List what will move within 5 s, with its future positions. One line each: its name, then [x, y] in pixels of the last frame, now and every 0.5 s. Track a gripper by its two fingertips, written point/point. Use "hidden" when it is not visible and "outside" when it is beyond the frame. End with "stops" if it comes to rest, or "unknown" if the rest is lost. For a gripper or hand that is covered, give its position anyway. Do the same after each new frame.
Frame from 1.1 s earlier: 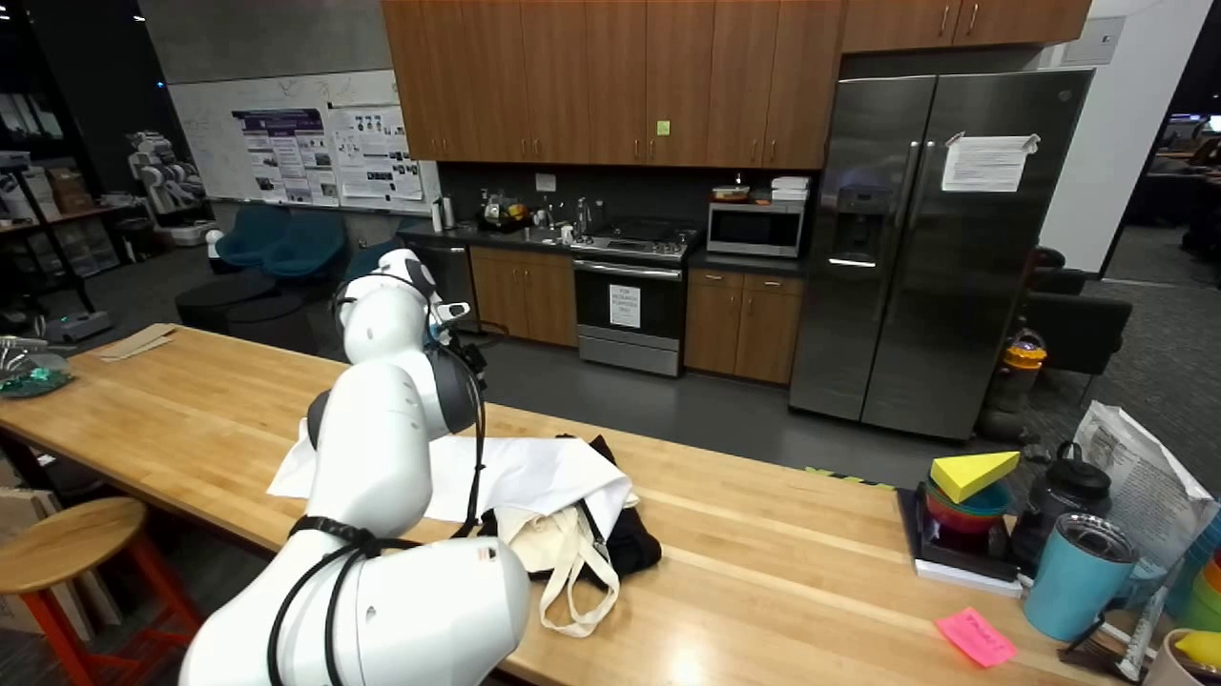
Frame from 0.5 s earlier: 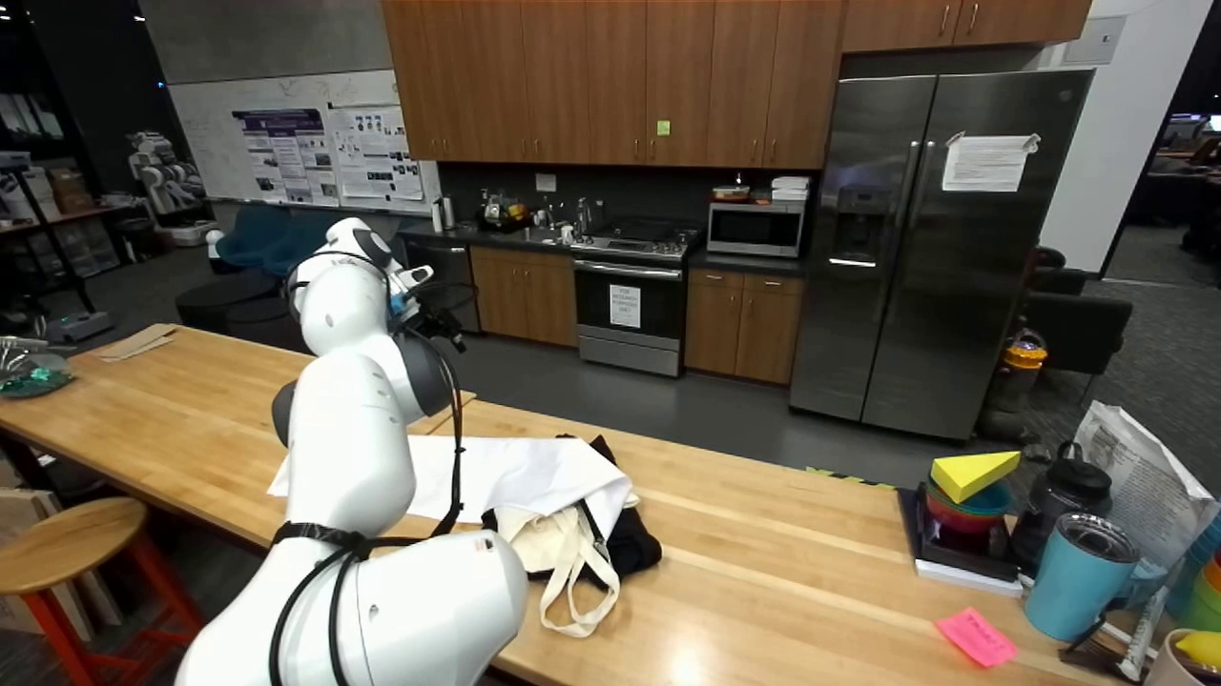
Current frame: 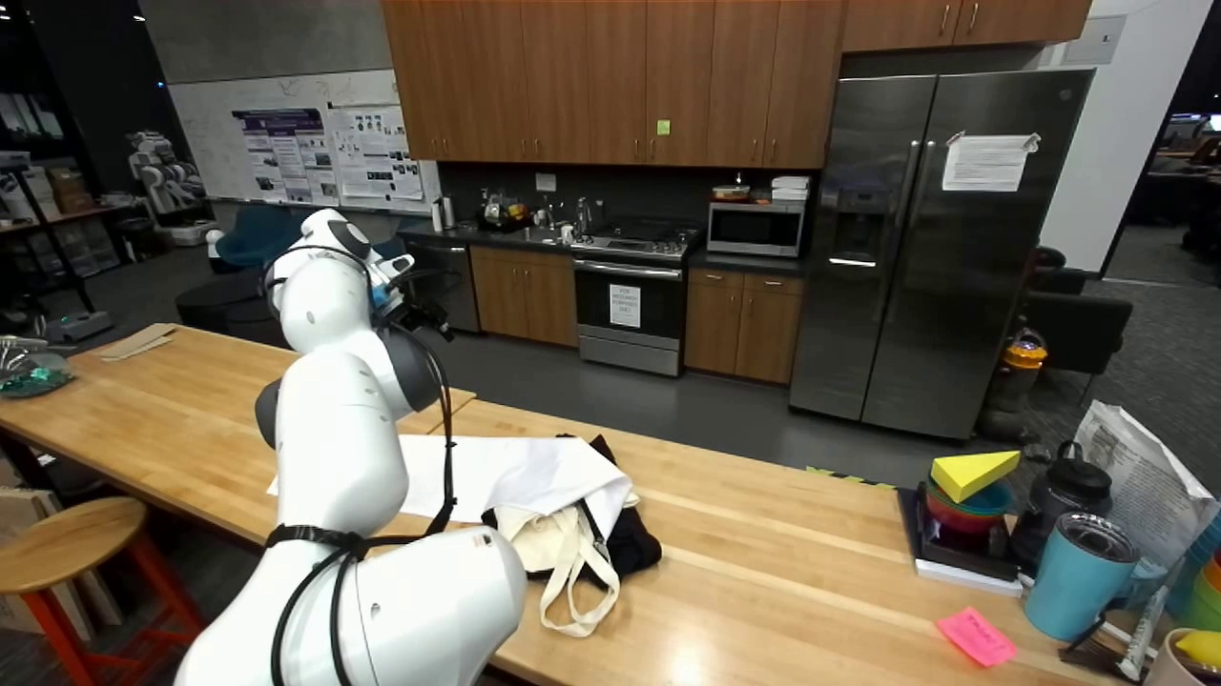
gripper: [453, 341]/[428, 358] [438, 338]/[413, 356] [425, 330]/[394, 343] [438, 342]/[409, 354] [463, 351]/[435, 362] [478, 353]/[452, 363] [486, 353]/[461, 364] [493, 352]/[469, 362] [504, 352]/[480, 362] [505, 349]/[482, 359] [491, 335]/[469, 344]

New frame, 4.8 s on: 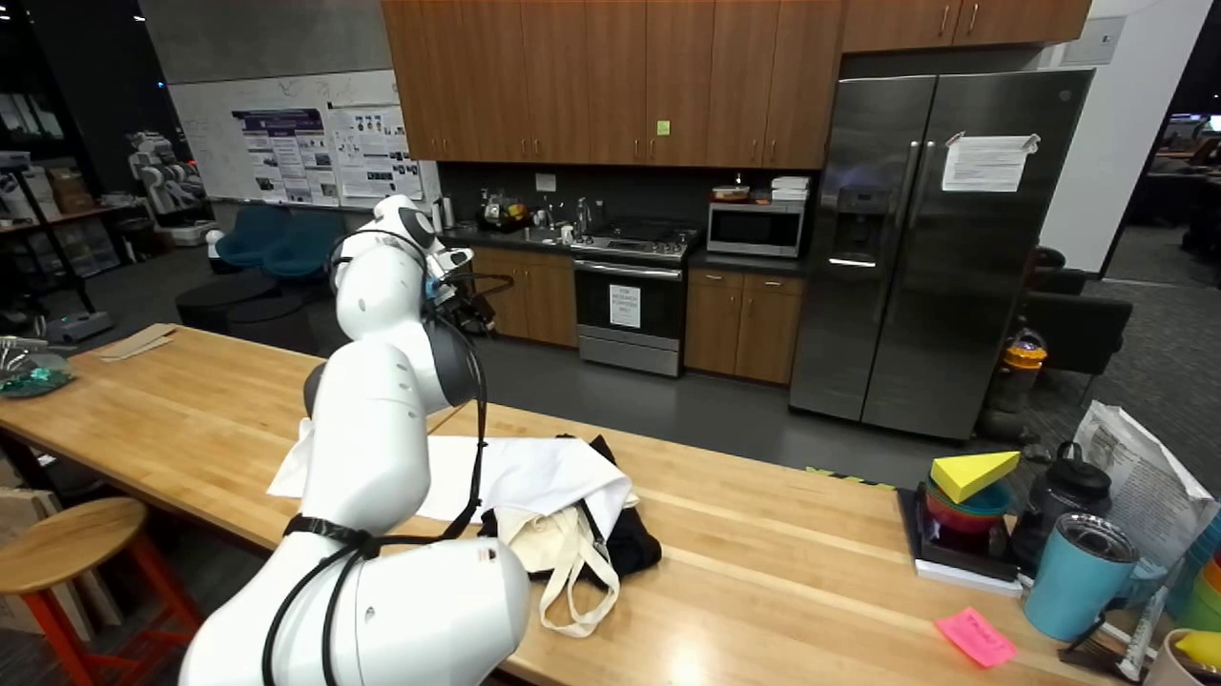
gripper: [497, 339]/[475, 348] [490, 334]/[468, 344] [497, 341]/[475, 350] [502, 353]/[480, 362] [506, 367]/[484, 375] [506, 367]/[485, 376] [506, 362]/[487, 372] [503, 359]/[485, 366] [497, 366]/[478, 369] [487, 371]/[466, 371] [460, 363]/[435, 366]

